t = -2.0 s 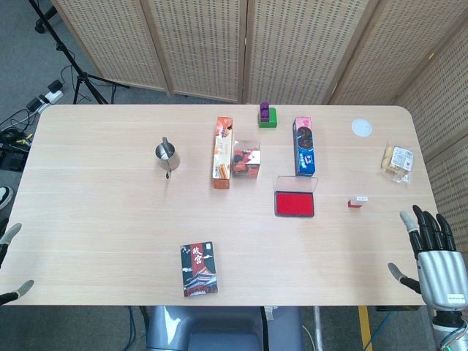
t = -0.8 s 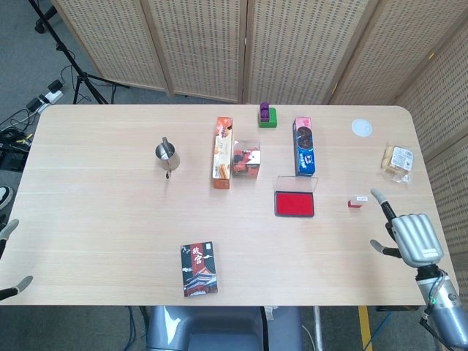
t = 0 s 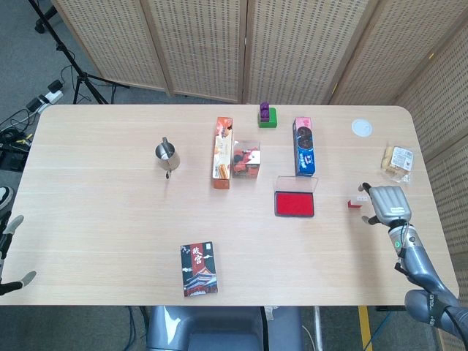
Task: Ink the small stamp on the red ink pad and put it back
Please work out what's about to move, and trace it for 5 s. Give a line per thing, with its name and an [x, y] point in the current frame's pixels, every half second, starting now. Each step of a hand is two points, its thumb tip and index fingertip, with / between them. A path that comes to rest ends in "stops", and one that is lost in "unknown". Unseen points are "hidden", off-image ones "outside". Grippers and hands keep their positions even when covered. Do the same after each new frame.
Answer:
small red and white stamp: [358, 202] [358, 202] [358, 202] [358, 202] [358, 202] [358, 202] [355, 203] [324, 195] [301, 195] [292, 199] [292, 203]
right robot hand: [363, 217]/[360, 189] [366, 209]/[363, 192] [366, 205]/[365, 190] [363, 205]/[362, 193] [361, 204]/[361, 195] [362, 203]/[362, 197] [360, 203]/[360, 196] [331, 195]/[329, 189] [306, 196]/[304, 189] [296, 199]/[294, 193] [297, 204]/[295, 197]

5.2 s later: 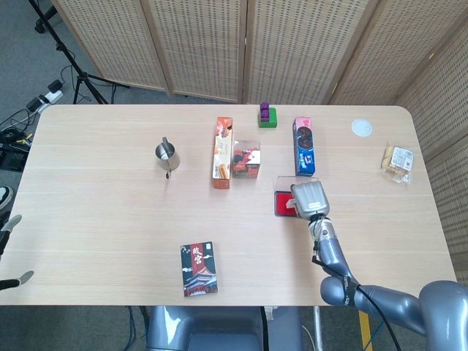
small red and white stamp: [293, 204] [295, 204] [295, 204] [294, 204] [295, 203] [306, 195] [335, 199] [346, 207] stops
left robot hand: [33, 272]/[20, 216] [34, 272]/[22, 216] [33, 272]/[21, 215] [33, 272]/[20, 215] [33, 272]/[20, 216] [36, 273]/[24, 216] [38, 275]/[29, 218] [41, 275]/[33, 219] stops
right robot hand: [298, 205]/[296, 197] [299, 204]/[297, 197] [299, 204]/[297, 197] [298, 204]/[297, 197] [298, 204]/[297, 196] [310, 197]/[309, 189] [341, 200]/[340, 193] [351, 208]/[350, 200] stops

